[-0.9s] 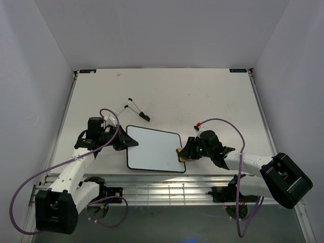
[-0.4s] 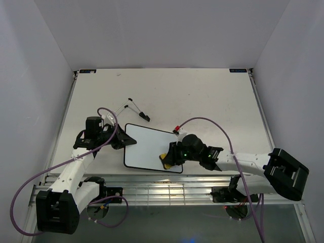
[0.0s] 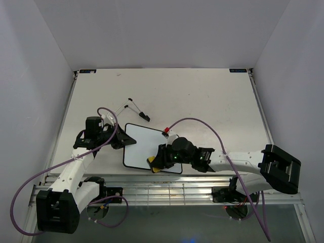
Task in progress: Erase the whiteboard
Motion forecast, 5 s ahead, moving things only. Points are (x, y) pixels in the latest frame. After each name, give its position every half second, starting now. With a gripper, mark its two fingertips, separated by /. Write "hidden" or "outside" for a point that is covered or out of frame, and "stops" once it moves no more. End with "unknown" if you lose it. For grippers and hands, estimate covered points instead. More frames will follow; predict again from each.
black-framed whiteboard: (152, 148) (152, 147) (153, 148) (155, 149) (155, 145) (154, 139) (148, 128) (139, 115) (127, 104) (125, 102) (127, 104)
yellow eraser: (153, 164) (174, 157) (157, 142) (167, 123) (196, 120) (210, 129) (212, 135) stops
robot's left gripper: (135, 142)/(136, 141) (136, 141)/(137, 141) (136, 141)/(137, 141) (138, 142)/(139, 142) (138, 141)/(138, 141) (134, 138)/(134, 138) (127, 127)/(127, 128) (125, 117)/(125, 117) (117, 107)/(118, 107) (111, 104)/(112, 104) (113, 104)/(114, 105)
robot's right gripper: (151, 164)/(155, 163) (171, 157)/(175, 156) (151, 144)/(155, 142) (155, 130)/(159, 128) (193, 116)/(198, 115) (210, 133)/(215, 133) (208, 133)/(216, 134) (209, 125)/(221, 126) (204, 126)/(218, 124) (201, 127)/(215, 125) (201, 127)/(214, 125)

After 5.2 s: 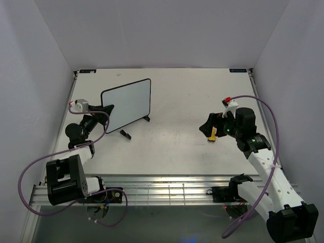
robot's left gripper: (112, 104)/(113, 104) (111, 106)/(112, 106) (113, 111)/(113, 112) (113, 116)/(114, 116) (106, 116)/(112, 119) (100, 113)/(113, 120) (91, 110)/(106, 113) (73, 102)/(90, 99) (67, 91)/(83, 83) (82, 109)/(101, 104) (91, 126)/(109, 125)
robot's right gripper: (200, 127)/(213, 125) (199, 128)/(212, 125) (198, 129)/(211, 125) (198, 128)/(210, 125) (198, 128)/(211, 124) (198, 128)/(211, 124) (198, 128)/(211, 124) (199, 128)/(212, 124) (207, 125)/(222, 124) (220, 116)/(239, 116) (227, 123)/(246, 123)

